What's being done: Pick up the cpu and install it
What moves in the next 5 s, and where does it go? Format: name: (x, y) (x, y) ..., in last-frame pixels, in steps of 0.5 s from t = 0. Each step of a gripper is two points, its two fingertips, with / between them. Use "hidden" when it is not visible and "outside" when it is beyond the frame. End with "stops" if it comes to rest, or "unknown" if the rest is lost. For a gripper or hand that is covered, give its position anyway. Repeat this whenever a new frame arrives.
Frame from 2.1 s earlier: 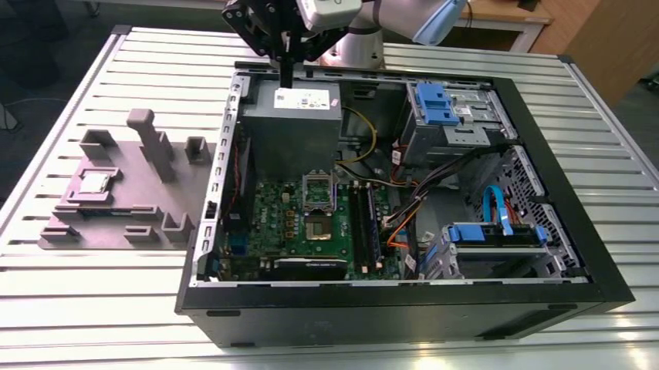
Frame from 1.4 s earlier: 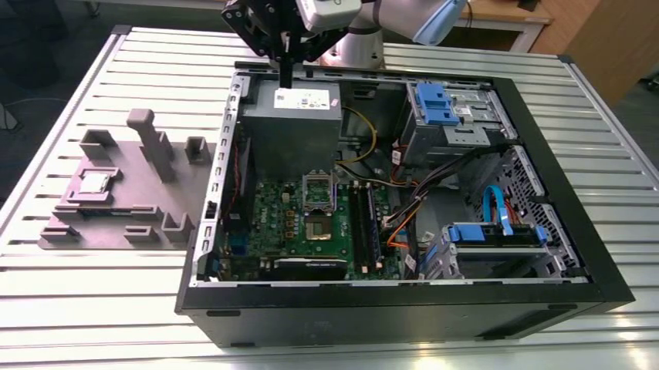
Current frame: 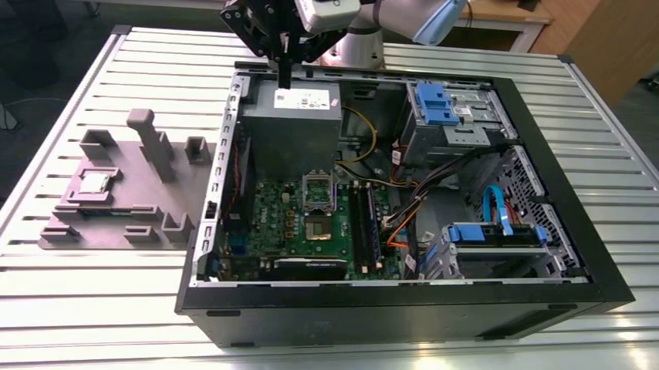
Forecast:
gripper: (287, 88)/(286, 88) (286, 88)/(286, 88) (285, 88)/(285, 88) (284, 88)/(283, 88) (283, 88)/(283, 88) (282, 88)/(282, 88) (282, 88)/(281, 88) (280, 88)/(280, 88) (280, 88)/(280, 88) (271, 88)/(271, 88) (270, 87)/(269, 87)

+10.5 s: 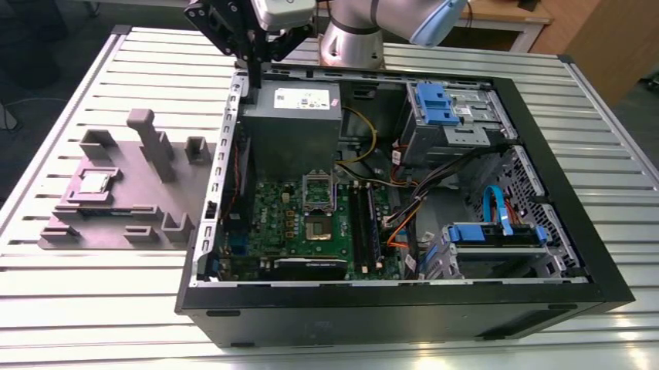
gripper: (258, 87)/(258, 87) (253, 87)/(253, 87) (249, 87)/(249, 87) (247, 87)/(247, 87) (247, 87)/(247, 87) (245, 87)/(245, 87) (244, 87)/(244, 87) (243, 87)/(243, 87) stops

